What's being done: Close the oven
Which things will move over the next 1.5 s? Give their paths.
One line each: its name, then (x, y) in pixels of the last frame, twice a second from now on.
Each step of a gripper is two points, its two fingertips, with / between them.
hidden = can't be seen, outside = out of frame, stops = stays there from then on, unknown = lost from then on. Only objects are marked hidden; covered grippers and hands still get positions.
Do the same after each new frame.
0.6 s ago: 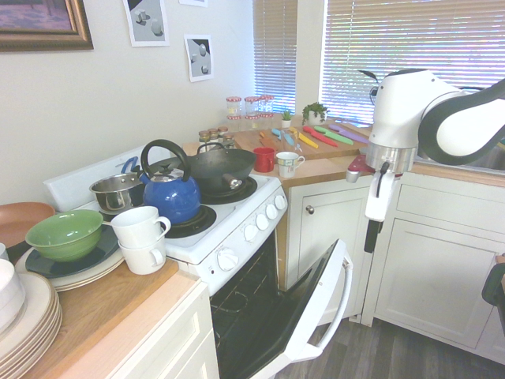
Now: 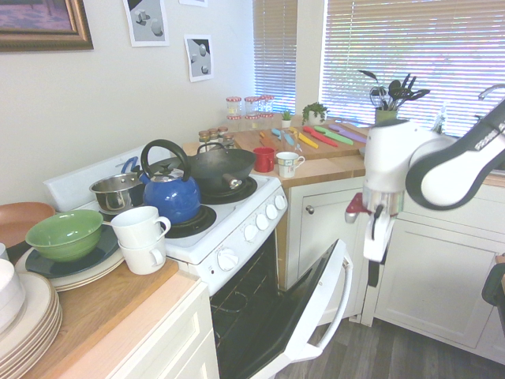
robot gripper: (372, 286)/(381, 265) (357, 315)/(368, 294) (336, 326)/(348, 304) (320, 332)/(333, 311)

